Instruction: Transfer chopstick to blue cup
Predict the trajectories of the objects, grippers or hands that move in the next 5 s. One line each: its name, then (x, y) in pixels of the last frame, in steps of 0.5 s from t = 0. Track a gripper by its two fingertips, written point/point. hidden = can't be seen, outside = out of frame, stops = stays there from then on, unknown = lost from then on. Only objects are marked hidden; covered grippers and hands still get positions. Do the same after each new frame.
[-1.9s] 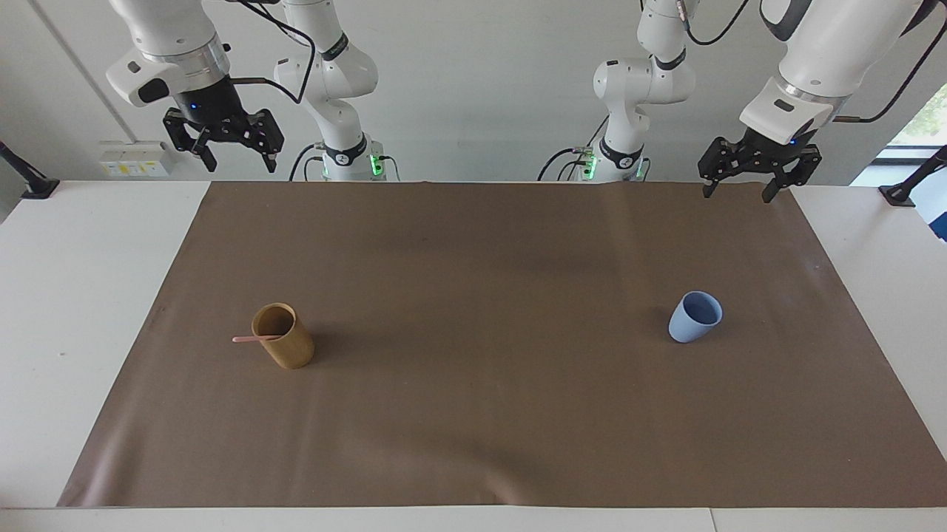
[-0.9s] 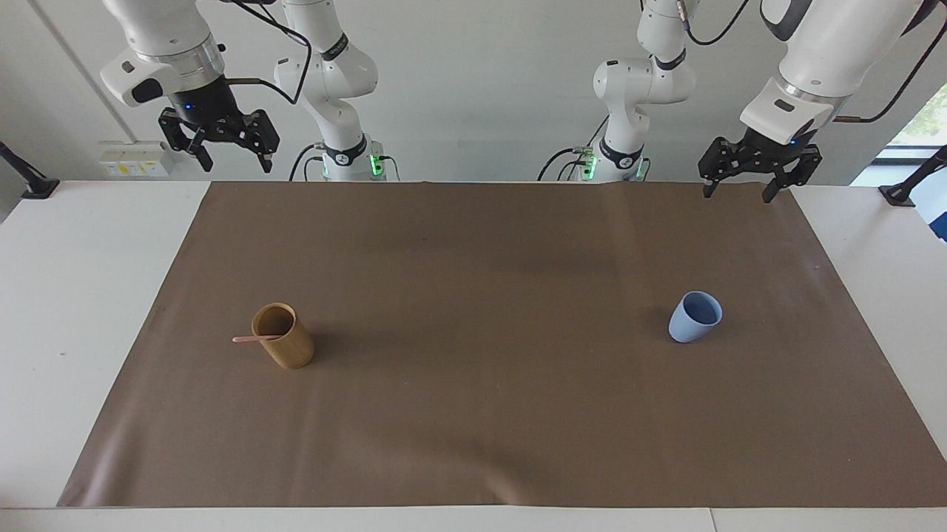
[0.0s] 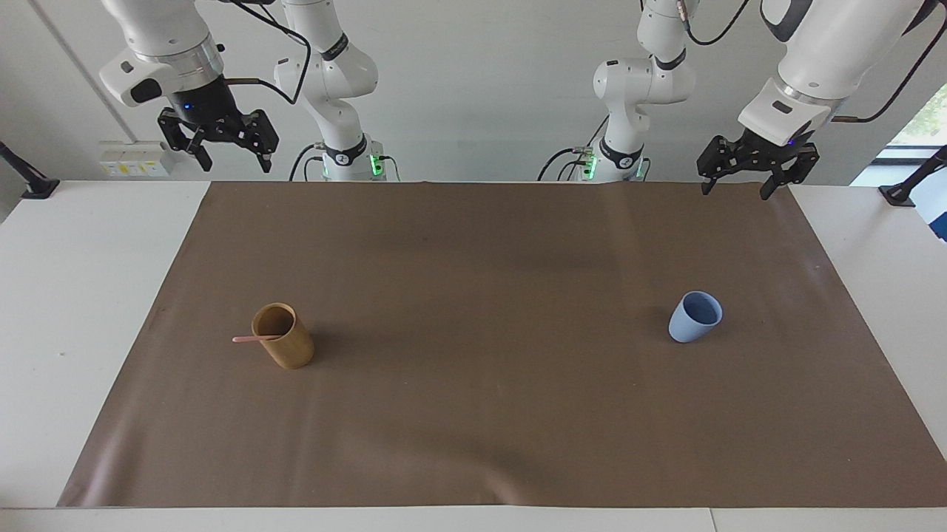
blue cup: (694, 316) (694, 316) (694, 316) (694, 316) (694, 316) (694, 316) (694, 316) (694, 316) (689, 317) (630, 310) (537, 292)
robot's left gripper: (709, 190)/(764, 195) (709, 190)/(764, 195) (715, 193)/(771, 197) (723, 207)/(779, 210) (720, 241)/(771, 243) (718, 280)/(765, 283) (711, 313)/(755, 314) (698, 328)/(733, 327) (704, 325)/(706, 325) (647, 321)/(650, 322) (550, 298)/(552, 298)

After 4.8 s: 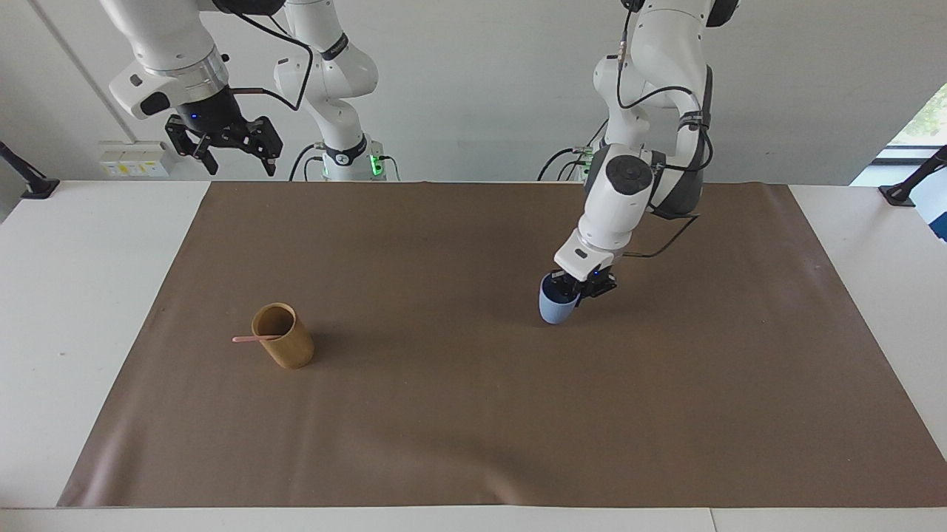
blue cup: (558, 299) (490, 276) (476, 267) stops
robot's left gripper: (573, 305)/(575, 306) (506, 282)/(508, 282) (487, 272)/(490, 272) (475, 270)/(503, 271) (487, 260)/(527, 261) (569, 245)/(613, 248) (661, 227)/(710, 232) (699, 195)/(752, 199) (699, 196)/(752, 199) (702, 197)/(756, 203) (715, 199)/(770, 204)
robot's right gripper: (216, 170)/(270, 172) (216, 170)/(269, 172) (216, 170)/(269, 172) (216, 170)/(269, 172) (214, 176)/(268, 177) (223, 242)/(276, 242) (229, 303)/(277, 304) (224, 328)/(272, 327) (226, 336)/(258, 335) (237, 339)/(260, 338) (238, 341)/(257, 340)

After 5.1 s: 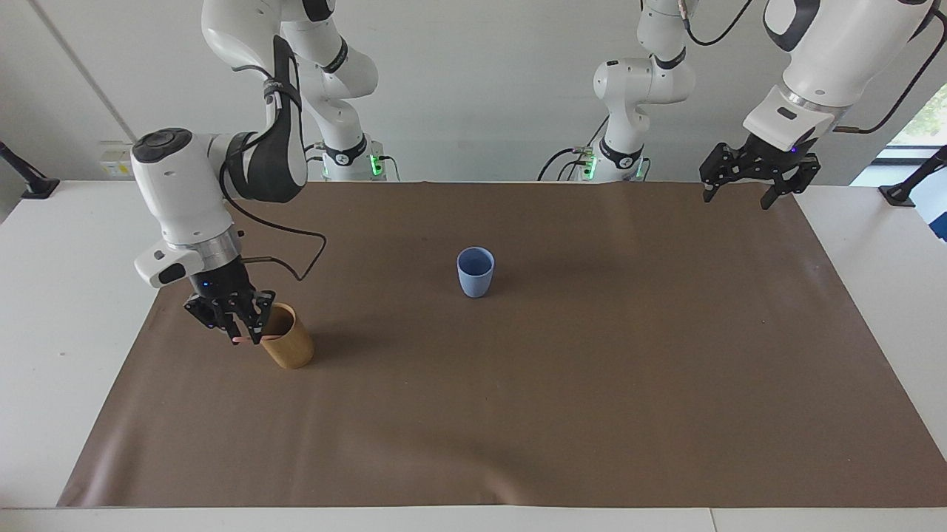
pink chopstick: (265, 338) (265, 338) (262, 338) (261, 309) (318, 243) (412, 231) (474, 240) (485, 246) (480, 262) (481, 273) (482, 273)
robot's right gripper: (238, 341)/(257, 341) (242, 343)/(247, 342) (240, 332)/(245, 332) (237, 257)/(242, 256) (309, 235)/(314, 233) (410, 224)/(415, 222) (480, 235)/(484, 233) (486, 246)/(490, 245) (482, 258)/(486, 256) (466, 268)/(494, 257) (389, 264)/(440, 253)

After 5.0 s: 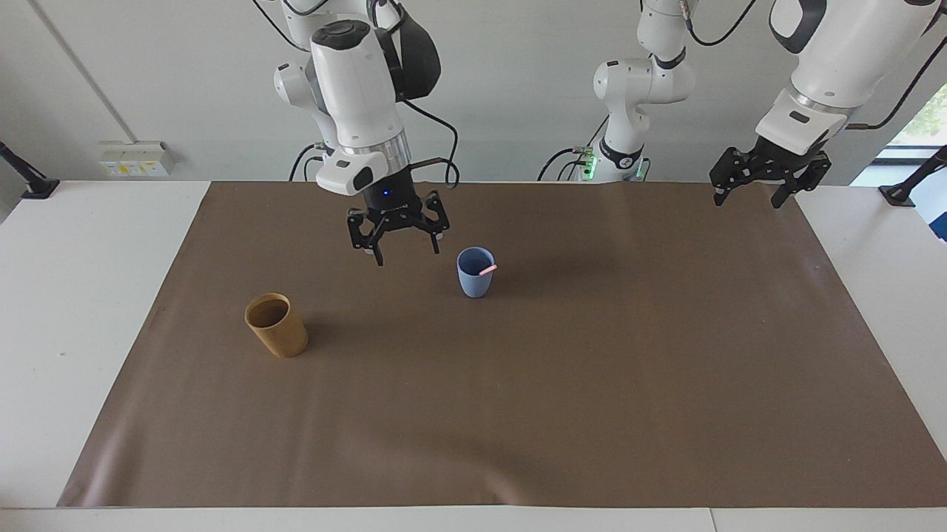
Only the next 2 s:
robot's right gripper: (390, 264)/(440, 253) (298, 222)/(353, 219) (229, 186)/(283, 190) (221, 178)/(272, 183) (215, 166)/(268, 170)

